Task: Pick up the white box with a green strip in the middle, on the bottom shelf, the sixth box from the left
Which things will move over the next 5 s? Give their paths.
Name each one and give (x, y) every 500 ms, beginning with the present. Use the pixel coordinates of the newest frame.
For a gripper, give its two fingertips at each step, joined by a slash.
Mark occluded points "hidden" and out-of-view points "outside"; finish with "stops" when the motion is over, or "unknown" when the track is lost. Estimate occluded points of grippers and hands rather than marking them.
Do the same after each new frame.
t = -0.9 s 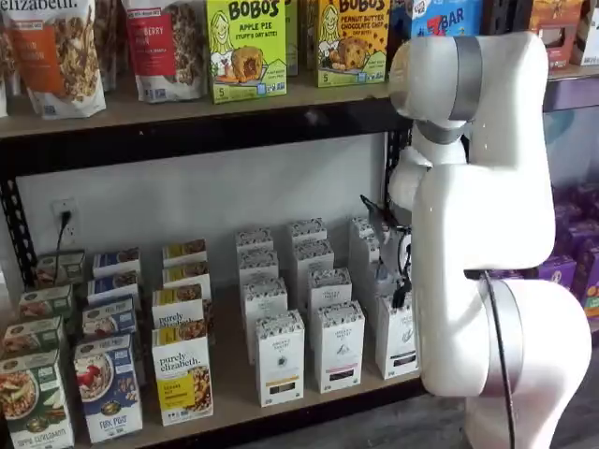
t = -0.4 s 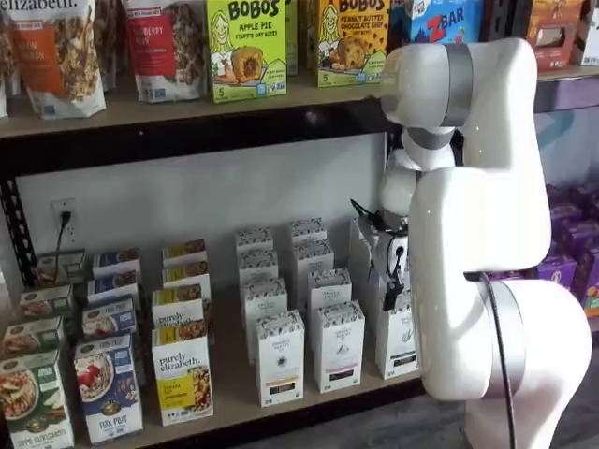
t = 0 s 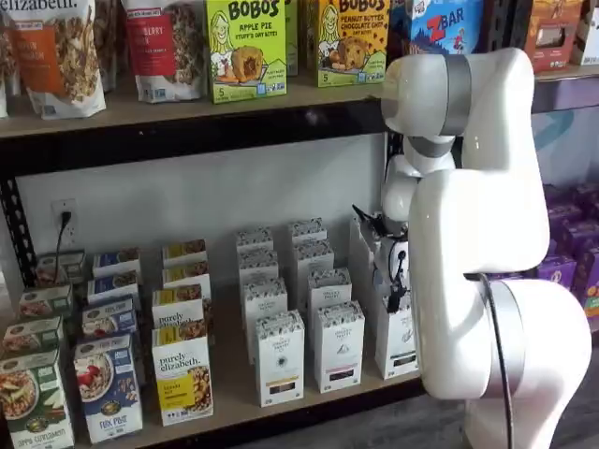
robot gripper: (392, 312)/(386, 291) (392, 317)/(387, 296) (395, 321)/(389, 300) (398, 325)/(391, 304) (400, 328)/(393, 307) (400, 330)/(394, 310) (400, 330)/(395, 314) (399, 330)/(395, 315) (401, 333)/(396, 318) (402, 339)/(398, 324) (399, 336)/(394, 321)

